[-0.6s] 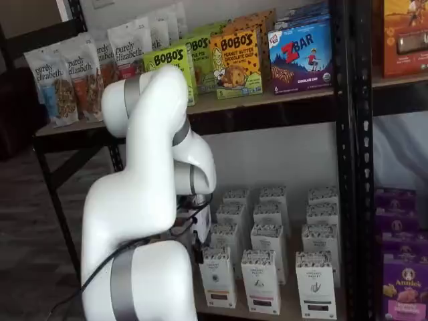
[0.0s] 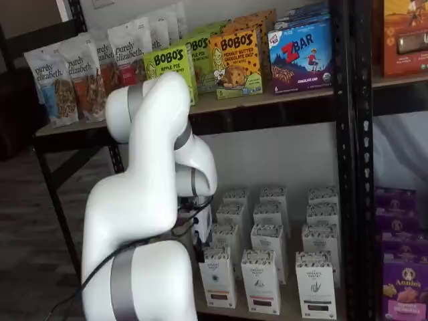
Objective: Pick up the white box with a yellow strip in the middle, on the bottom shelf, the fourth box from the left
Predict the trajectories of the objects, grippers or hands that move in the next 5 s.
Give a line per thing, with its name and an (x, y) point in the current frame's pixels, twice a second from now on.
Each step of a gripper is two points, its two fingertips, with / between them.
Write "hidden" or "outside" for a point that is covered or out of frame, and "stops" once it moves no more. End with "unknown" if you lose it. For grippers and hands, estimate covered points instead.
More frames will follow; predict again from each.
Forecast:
white box with yellow strip: (219, 278) (219, 278) (219, 278) (219, 278) (218, 278) (218, 278) (217, 278) (216, 278) (213, 280) (208, 281) (202, 283)
gripper: (200, 255)/(207, 237) (205, 255)/(212, 237) (211, 258)/(217, 241) (212, 262)/(218, 245) (212, 266)/(218, 248) (213, 267)/(218, 253) (213, 268)/(217, 254) (212, 267)/(215, 255) (210, 265)/(214, 253) (206, 263)/(209, 252) (195, 270)/(199, 257)

